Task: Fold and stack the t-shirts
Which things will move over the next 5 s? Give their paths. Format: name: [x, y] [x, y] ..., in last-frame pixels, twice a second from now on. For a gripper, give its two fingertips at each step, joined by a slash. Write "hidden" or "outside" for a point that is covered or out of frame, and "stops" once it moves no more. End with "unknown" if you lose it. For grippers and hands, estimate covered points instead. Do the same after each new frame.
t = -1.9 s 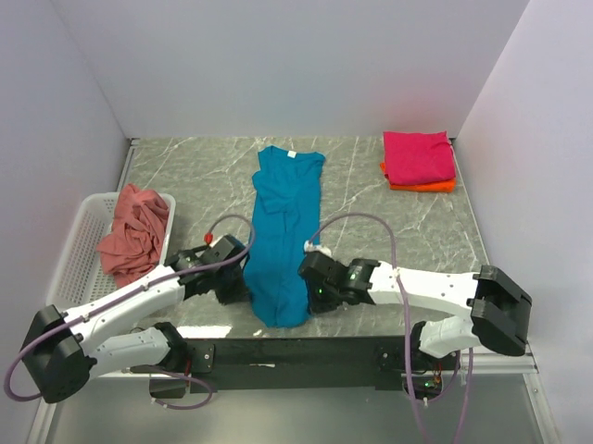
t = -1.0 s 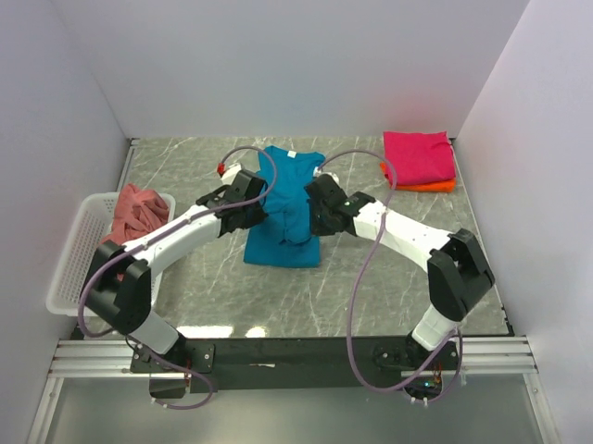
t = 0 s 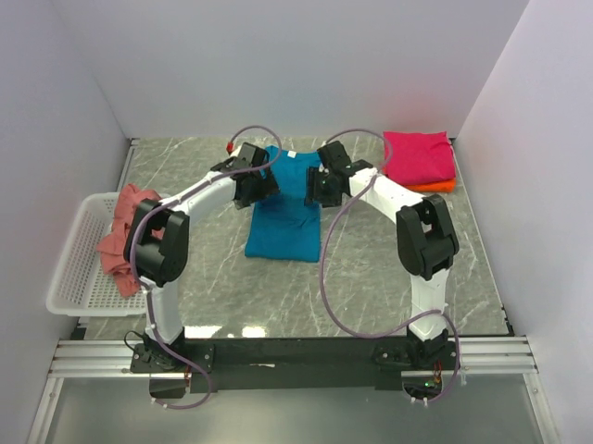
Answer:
teal t-shirt: [286, 205] [286, 205] [286, 205] [285, 213] [283, 220] [283, 209] [282, 201] stops
robot's left gripper: [251, 204]/[275, 194] [237, 232]/[263, 219] [241, 257]/[257, 249] [252, 253]/[252, 253] [243, 276]/[243, 276] [244, 202]/[244, 202] [249, 171]/[249, 171] [258, 172]/[258, 172] [244, 177]/[269, 167] [233, 195]/[258, 182] [222, 219]/[248, 203]
robot's right gripper: [306, 204]/[322, 206] [311, 239]/[329, 241] [308, 258]/[319, 260] [312, 262]/[312, 262] [316, 284]/[316, 284] [318, 210]/[318, 210] [319, 184]/[319, 184] [321, 186]/[321, 186] [313, 180]/[330, 186] [285, 188]/[306, 191] [277, 218]/[296, 223]

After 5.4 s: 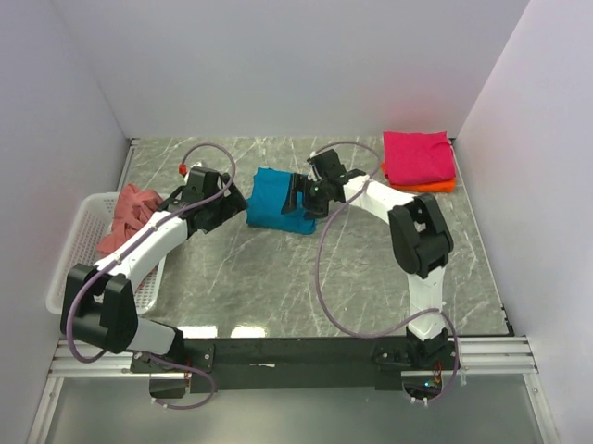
teal t-shirt: [284, 201] [284, 201] [284, 202] [284, 202] [285, 201] [291, 196] [345, 178] [388, 161] [402, 148] [413, 137] [413, 149]
robot's left gripper: [222, 221]/[247, 205] [221, 221]/[246, 205] [222, 221]/[247, 204] [220, 221]/[244, 204] [220, 222]/[245, 205] [219, 223]/[244, 206] [212, 223]/[237, 205] [205, 224]/[231, 206] stops
robot's right gripper: [283, 212]/[303, 217] [265, 197]/[283, 203] [267, 207]/[286, 212] [298, 187]/[322, 192] [308, 206]/[323, 210] [312, 199]/[312, 199] [364, 167]/[364, 167] [404, 142]/[404, 142] [414, 126]/[414, 126] [434, 121]/[434, 121] [440, 142]/[442, 142]

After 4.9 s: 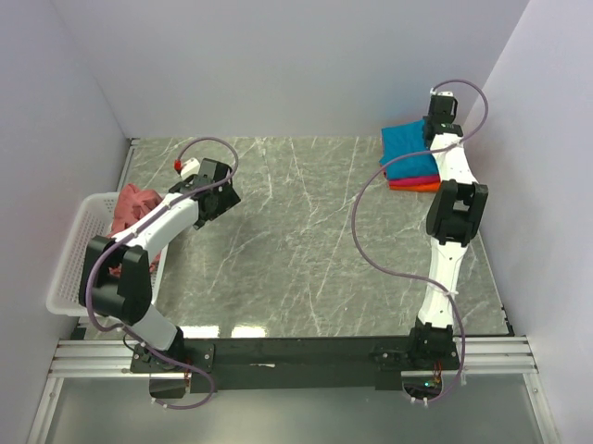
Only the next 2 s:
robot's right gripper: [439, 143]/[439, 143] [441, 140]/[465, 144] [439, 126]/[466, 133] [421, 125]/[446, 133] [428, 140]/[447, 153]

